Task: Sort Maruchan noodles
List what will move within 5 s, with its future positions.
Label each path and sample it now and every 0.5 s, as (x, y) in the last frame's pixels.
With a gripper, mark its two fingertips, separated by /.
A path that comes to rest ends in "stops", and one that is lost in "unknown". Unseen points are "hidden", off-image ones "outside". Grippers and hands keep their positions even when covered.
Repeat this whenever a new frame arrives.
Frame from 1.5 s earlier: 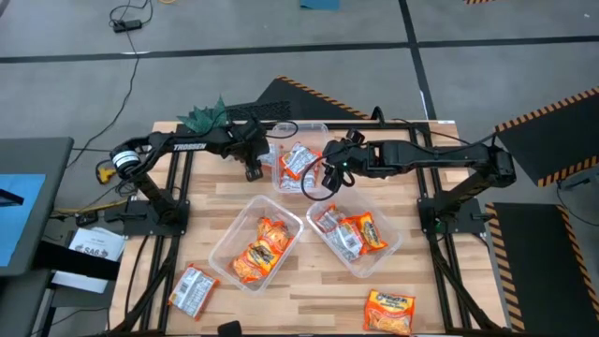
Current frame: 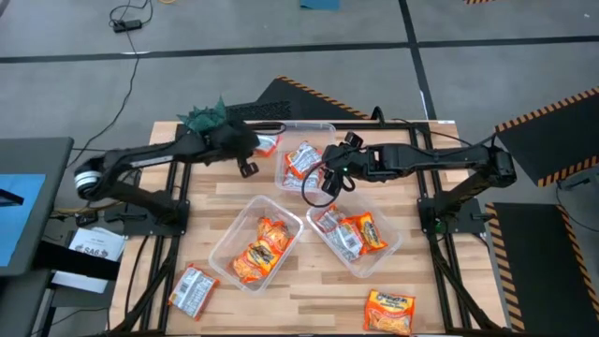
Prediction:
orange Maruchan noodle packet: (261, 145) (262, 181) (263, 217) (258, 243) (254, 250) stops
orange Maruchan noodle packet: (193, 291) (193, 291) (193, 291) (193, 291) (193, 291) (193, 291) (193, 291) (194, 292) (196, 297) (201, 303) (237, 254)
robot's left gripper: (253, 146)/(254, 146) (253, 153)/(254, 153) (252, 210)/(252, 210) (252, 240)/(252, 242) (234, 252)/(232, 263) (204, 283)/(203, 294) (198, 280)/(199, 291) (195, 278)/(198, 287) (200, 291)/(200, 292) (195, 304)/(195, 304) (235, 250)/(235, 250)
robot's right gripper: (321, 168)/(329, 154) (321, 168)/(328, 153) (328, 171)/(334, 156) (336, 173)/(342, 159) (335, 173)/(342, 159) (335, 173)/(342, 159) (332, 172)/(340, 158) stops

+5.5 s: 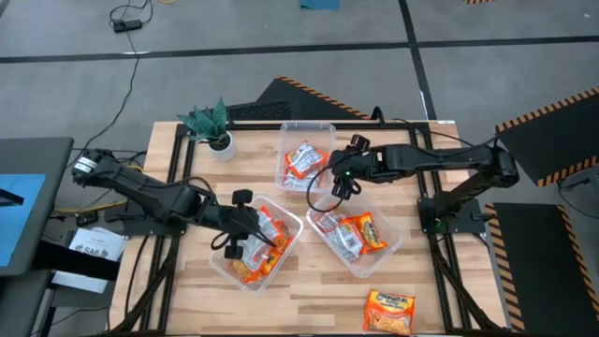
orange Maruchan noodle packet: (389, 312) (389, 312) (389, 312) (389, 312) (389, 312) (391, 312) (378, 314) (366, 275) (359, 236) stops
robot's left gripper: (260, 228)/(259, 230) (253, 238)/(249, 251) (263, 227)/(259, 240) (267, 211)/(268, 225) (267, 212)/(267, 226) (267, 212)/(267, 226) (267, 212)/(267, 225) (267, 211)/(267, 225) (264, 215)/(264, 229) (253, 206)/(253, 220) (250, 188)/(253, 202)
robot's right gripper: (332, 173)/(338, 158) (342, 193)/(347, 177) (385, 280)/(389, 266) (394, 309)/(402, 294) (389, 308)/(395, 292) (388, 305)/(394, 292) (389, 305)/(389, 305) (354, 293)/(354, 293) (371, 223)/(371, 222) (369, 237)/(371, 233) (369, 239)/(373, 223)

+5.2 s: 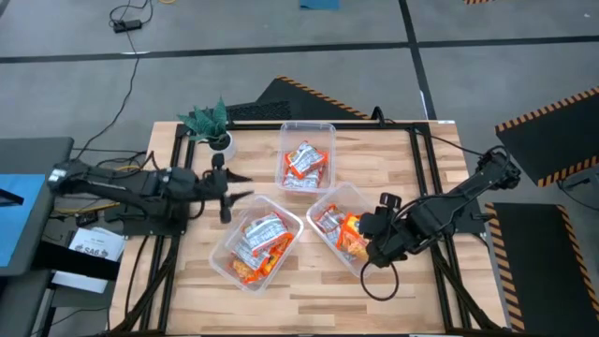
robot's left gripper: (252, 181)/(254, 192) (246, 190)/(246, 190) (240, 207)/(240, 207) (237, 208)/(237, 208) (237, 209)/(237, 209) (238, 209)/(238, 209) (238, 209)/(238, 209) (238, 209)/(238, 209) (238, 209)/(238, 209) (238, 209)/(238, 209) (235, 200)/(235, 200)
robot's right gripper: (369, 235)/(372, 220) (377, 215)/(378, 212) (386, 196)/(386, 196) (386, 202)/(386, 202) (377, 200)/(377, 199) (380, 203)/(380, 203) (383, 202)/(383, 202) (377, 202)/(377, 201) (372, 205)/(372, 203) stops

